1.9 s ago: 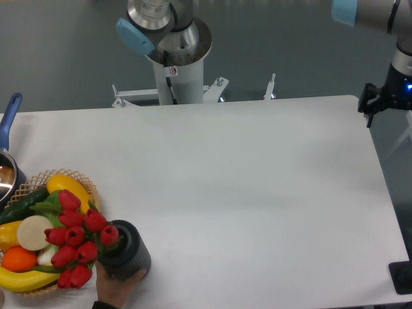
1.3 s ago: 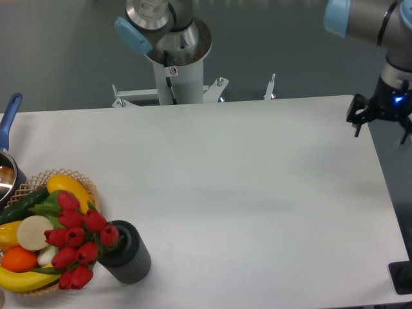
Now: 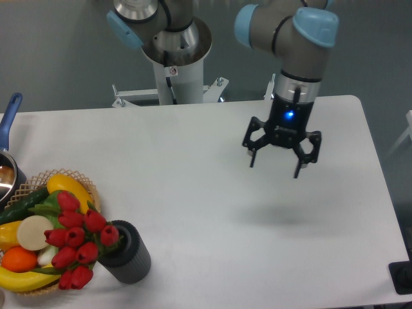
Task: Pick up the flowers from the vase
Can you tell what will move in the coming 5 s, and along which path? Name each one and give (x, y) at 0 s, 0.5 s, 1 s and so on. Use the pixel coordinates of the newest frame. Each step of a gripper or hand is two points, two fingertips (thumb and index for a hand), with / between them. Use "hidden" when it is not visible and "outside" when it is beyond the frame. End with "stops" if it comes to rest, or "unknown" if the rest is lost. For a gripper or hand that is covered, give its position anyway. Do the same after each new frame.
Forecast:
gripper: (292, 176)/(252, 166) (255, 193)/(215, 177) (240, 197)/(202, 179) (235, 200)/(196, 181) (225, 201)/(187, 179) (205, 204)/(169, 179) (181, 213)/(148, 185) (153, 234)/(122, 202) (154, 238)/(124, 206) stops

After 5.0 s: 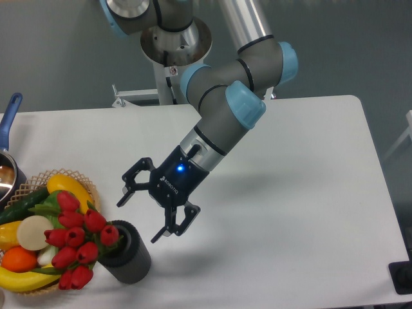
red tulip bouquet: (80, 240) (80, 240) (80, 240) (80, 240) (80, 240) (80, 240) (80, 240) (79, 235) (78, 231) (87, 220) (110, 201)
gripper: (153, 239)/(122, 206) (152, 237)/(120, 203) (152, 246)/(119, 211) (171, 241)/(137, 208) (138, 233)/(110, 199) (123, 240)/(97, 205) (111, 252)/(93, 224) (100, 241)/(100, 241) (100, 234)/(100, 234) (87, 214)/(87, 214) (84, 212)/(84, 212)

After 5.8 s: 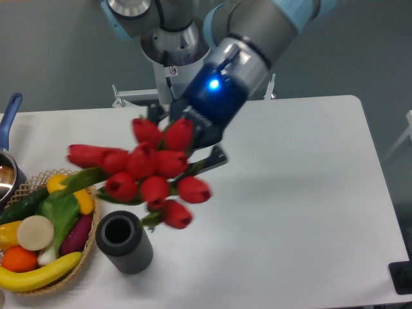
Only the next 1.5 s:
red tulip bouquet: (145, 172) (267, 166) (346, 173) (364, 180)
human hand: outside outside (129, 289)/(97, 270) (139, 269)/(105, 250)
gripper: (144, 180)/(144, 180) (265, 173)/(265, 173) (346, 180)/(346, 180) (361, 169)/(360, 169)

